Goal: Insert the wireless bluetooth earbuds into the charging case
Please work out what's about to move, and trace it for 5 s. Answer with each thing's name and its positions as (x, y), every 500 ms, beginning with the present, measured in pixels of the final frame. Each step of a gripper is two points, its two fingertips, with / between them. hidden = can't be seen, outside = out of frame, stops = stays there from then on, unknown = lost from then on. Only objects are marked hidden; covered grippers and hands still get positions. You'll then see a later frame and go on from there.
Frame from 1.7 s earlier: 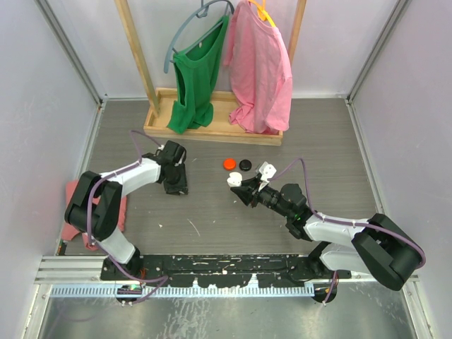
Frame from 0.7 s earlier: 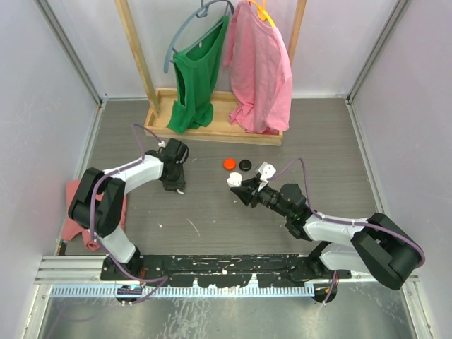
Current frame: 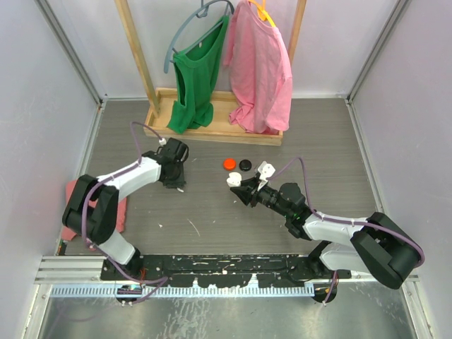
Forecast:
white earbud: (180, 190) (193, 182) (206, 177) hidden hidden hidden hidden hidden hidden hidden hidden
robot's left gripper: (177, 187)/(181, 186) (184, 170)/(188, 171) (203, 169)/(207, 170) (219, 172)/(222, 174) (227, 173)/(229, 176) (229, 174)/(231, 177) (230, 175)/(232, 178) (230, 176)/(232, 179) (229, 177)/(233, 181) (230, 181)/(234, 186) (222, 176)/(231, 185)

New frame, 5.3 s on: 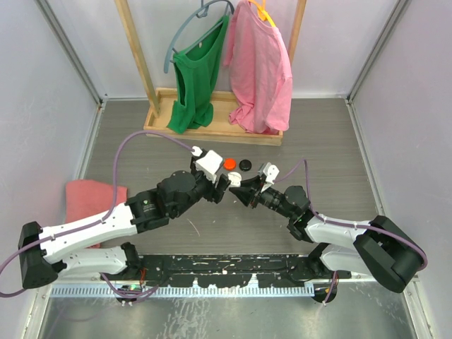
white charging case: (234, 179) (234, 179) (234, 179) (234, 180) (231, 181) (225, 184) (221, 187) stops
robot's left gripper: (215, 168)/(231, 180) (216, 171)/(233, 182) (209, 168)/(227, 178) (204, 168)/(222, 175) (198, 167)/(218, 171) (201, 175)/(217, 175) (214, 181)/(225, 178) (220, 178)/(228, 175) (219, 178)/(227, 176) (220, 184)/(228, 181) (223, 179)/(228, 176)
robot's right gripper: (230, 188)/(233, 183) (230, 187)/(234, 182) (230, 187)/(234, 182) (230, 187)/(234, 183) (228, 191)/(232, 186) (221, 193)/(223, 188) (218, 195)/(220, 189) stops

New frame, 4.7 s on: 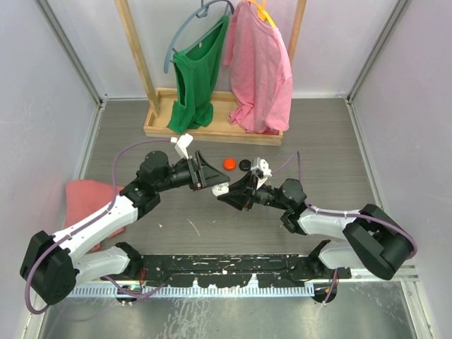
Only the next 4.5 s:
white charging case: (220, 189) (221, 192) (234, 188) (256, 180) (259, 171) (259, 165) stops
robot's left gripper: (222, 181)/(229, 178) (221, 179)/(226, 177) (180, 176)/(199, 177) (140, 175)/(168, 179) (130, 178)/(158, 180) (127, 178)/(154, 178) (124, 179)/(152, 178) (113, 183)/(141, 181) (113, 188)/(140, 186) unknown
robot's right gripper: (218, 196)/(219, 191) (218, 198)/(220, 192) (226, 197)/(228, 193) (252, 186)/(256, 185) (256, 175)/(261, 177) (251, 166)/(262, 171) (265, 174)/(283, 182) (293, 166)/(318, 170) (306, 166)/(333, 169) unknown

